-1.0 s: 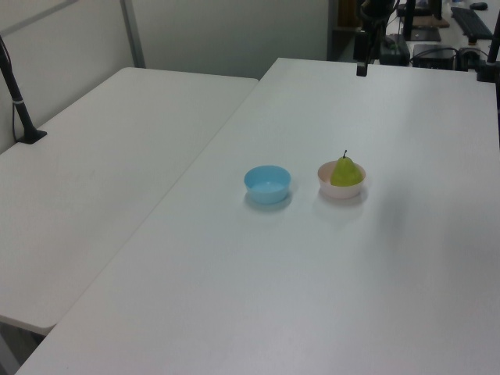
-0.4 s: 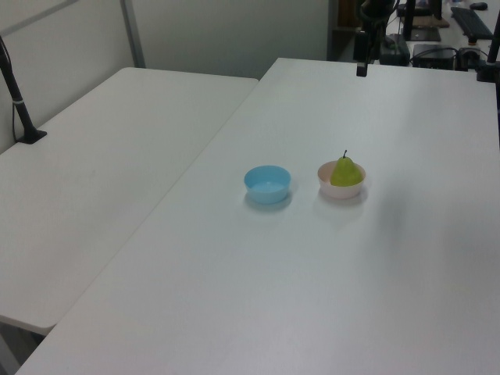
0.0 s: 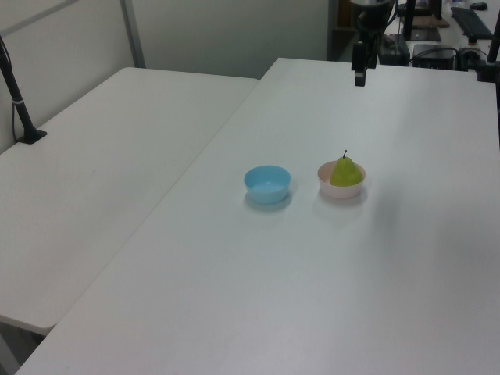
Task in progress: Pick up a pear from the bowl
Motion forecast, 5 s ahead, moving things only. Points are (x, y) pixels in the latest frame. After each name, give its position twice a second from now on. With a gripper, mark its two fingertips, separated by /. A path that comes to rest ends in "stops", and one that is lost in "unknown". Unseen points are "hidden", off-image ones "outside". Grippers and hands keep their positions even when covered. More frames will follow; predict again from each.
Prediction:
green pear: (345, 173) (345, 173) (345, 174) (347, 175) (347, 176) (346, 172) (349, 147) (352, 118) (362, 103) (357, 119) (359, 131)
gripper: (371, 69)/(360, 85) (357, 105)/(353, 123) (350, 146)/(350, 165) (344, 163)/(344, 181) (343, 170)/(343, 184) (342, 168)/(341, 182) (343, 143)/(340, 157) (350, 109)/(347, 121) (362, 97)/(359, 108) (356, 114)/(352, 125) (358, 124)/(355, 136)

